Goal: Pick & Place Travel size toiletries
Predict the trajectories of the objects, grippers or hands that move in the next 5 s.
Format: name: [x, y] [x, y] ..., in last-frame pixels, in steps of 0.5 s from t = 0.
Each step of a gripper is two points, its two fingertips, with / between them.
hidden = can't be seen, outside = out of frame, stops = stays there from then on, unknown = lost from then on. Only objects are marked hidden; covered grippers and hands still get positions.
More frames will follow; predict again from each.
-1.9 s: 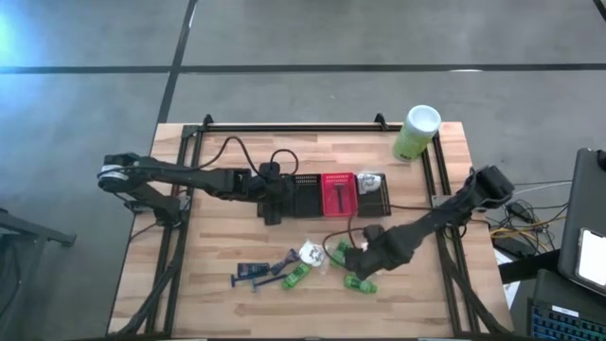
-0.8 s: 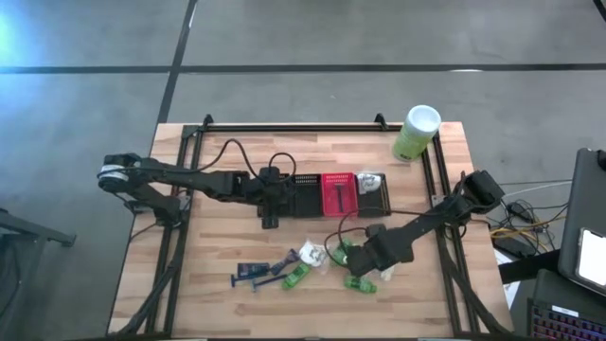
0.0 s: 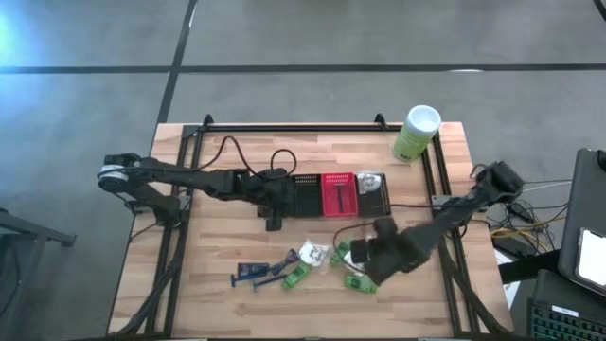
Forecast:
white item in clear plastic packet: hidden [368, 205] [364, 165] [361, 171] [359, 178] [357, 183] [356, 182] [353, 181] [350, 184] [350, 191] [350, 196]
robot's left gripper: [298, 200]/[297, 211] [313, 188]/[309, 195] [317, 168]/[308, 173] [337, 155]/[326, 159] [342, 158]/[328, 160] [350, 159]/[337, 162] [353, 163]/[340, 167] [352, 174]/[338, 178] [348, 176]/[339, 179] [347, 186]/[344, 187] [344, 195]/[343, 197]
robot's right gripper: [370, 246]/[370, 246] [374, 198]/[374, 198] [372, 159]/[372, 159] [367, 171]/[367, 171] [368, 181]/[368, 181] [368, 180]/[368, 180] [367, 179]/[367, 179] [360, 178]/[360, 178] [357, 174]/[357, 174] [359, 188]/[359, 186] [373, 201]/[379, 196]

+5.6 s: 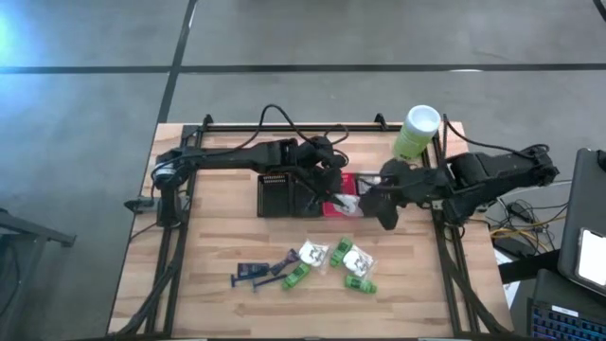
white item in clear plastic packet: [349, 202] [347, 204] [346, 207] [346, 208] [346, 208] [349, 207] [359, 200] [366, 193] [369, 186] stops
robot's left gripper: [345, 201]/[343, 203] [343, 205]/[342, 207] [345, 210]/[344, 213] [347, 214]/[345, 216] [347, 211]/[345, 214] [347, 198]/[343, 210] [323, 196]/[318, 212] [305, 195]/[302, 211] [299, 187]/[299, 203] [299, 183]/[300, 198] [298, 180]/[300, 196]
robot's right gripper: [362, 205]/[369, 193] [355, 213]/[359, 195] [351, 221]/[354, 202] [350, 220]/[352, 209] [352, 215]/[352, 214] [354, 214]/[354, 214] [368, 206]/[368, 206] [374, 198]/[374, 198] [376, 189]/[376, 189] [369, 187]/[369, 187] [378, 185]/[379, 182]

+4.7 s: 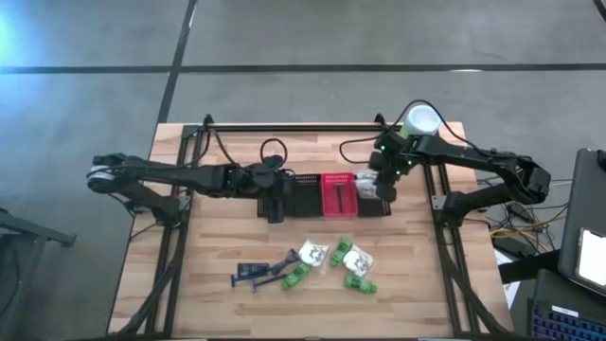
white item in clear plastic packet: [359, 261] [359, 261] [359, 261] [359, 261] [359, 261] [359, 261] [359, 261] [358, 260] [357, 259] [361, 257] [371, 239]
robot's right gripper: [374, 185]/[374, 185] [378, 185]/[380, 179] [383, 180]/[386, 169] [380, 199]/[386, 187] [379, 230]/[391, 223] [372, 255]/[387, 255] [369, 265]/[383, 268] [357, 277]/[369, 280] [354, 268]/[362, 270] [359, 268]/[359, 268] [385, 245]/[385, 245]

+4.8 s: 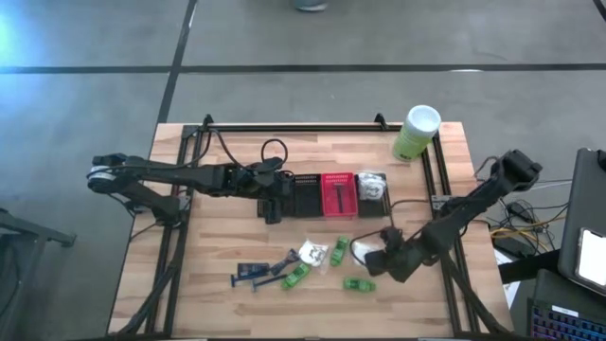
white item in clear plastic packet: [366, 254] [379, 216] [374, 203] [369, 191] hidden [369, 195] [370, 197] [371, 198] [372, 199] hidden hidden
robot's right gripper: [374, 263]/[374, 263] [394, 214]/[394, 214] [386, 185]/[386, 185] [379, 185]/[379, 184] [379, 189]/[379, 189] [375, 189]/[375, 189] [375, 191]/[375, 182] [383, 196]/[383, 184] [385, 208]/[385, 206] [381, 202]/[381, 201] [372, 195]/[373, 187]

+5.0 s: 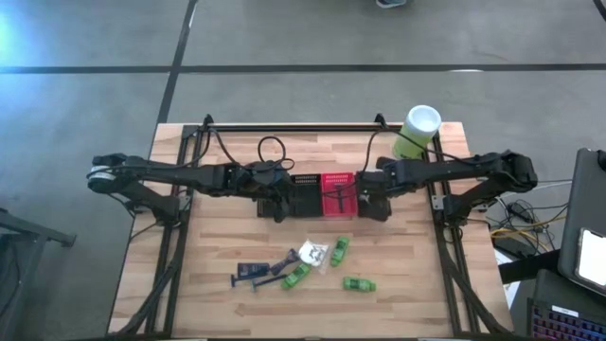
robot's left gripper: [297, 187]/[301, 199] [296, 187]/[301, 199] [296, 187]/[301, 200] [296, 187]/[301, 200] [296, 187]/[301, 200] [296, 187]/[301, 200] [296, 187]/[301, 200] [296, 188]/[300, 201] [283, 201]/[285, 215] [277, 216]/[279, 230] [275, 223]/[280, 236]
robot's right gripper: [372, 195]/[373, 187] [382, 209]/[383, 198] [376, 211]/[376, 210] [377, 209]/[377, 209] [368, 208]/[368, 207] [369, 217]/[370, 208] [368, 234]/[368, 220] [369, 247]/[373, 235] [368, 265]/[375, 253] stops

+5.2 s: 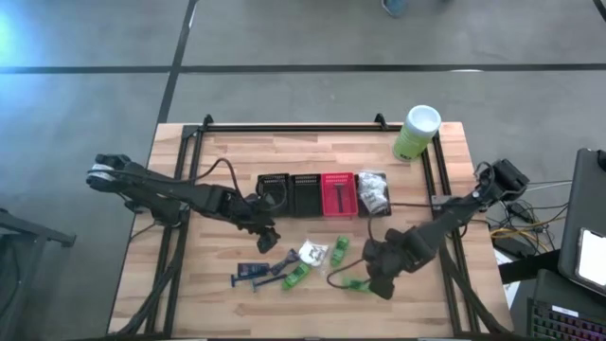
dark blue toiletry tube: [254, 269] [254, 269] [254, 269] hidden hidden hidden hidden [273, 196] [274, 192] [274, 198] [274, 201]
blue disposable razor: [247, 278] [247, 278] [247, 278] [247, 278] [247, 284] [246, 290] stops
robot's left gripper: [275, 224]/[280, 236] [276, 225]/[282, 237] [262, 245]/[263, 260] [265, 259]/[266, 274] [267, 260]/[268, 273] [268, 262]/[268, 271] [275, 231]/[276, 240] [283, 167]/[289, 170] [275, 173]/[282, 175] [273, 179]/[281, 180] [281, 183]/[291, 187]
robot's right gripper: [375, 276]/[380, 263] [391, 288]/[396, 273] [397, 293]/[403, 277] [390, 284]/[396, 270] [386, 282]/[394, 267] [385, 278]/[391, 265] [384, 276]/[391, 262] [382, 270]/[389, 259] stops

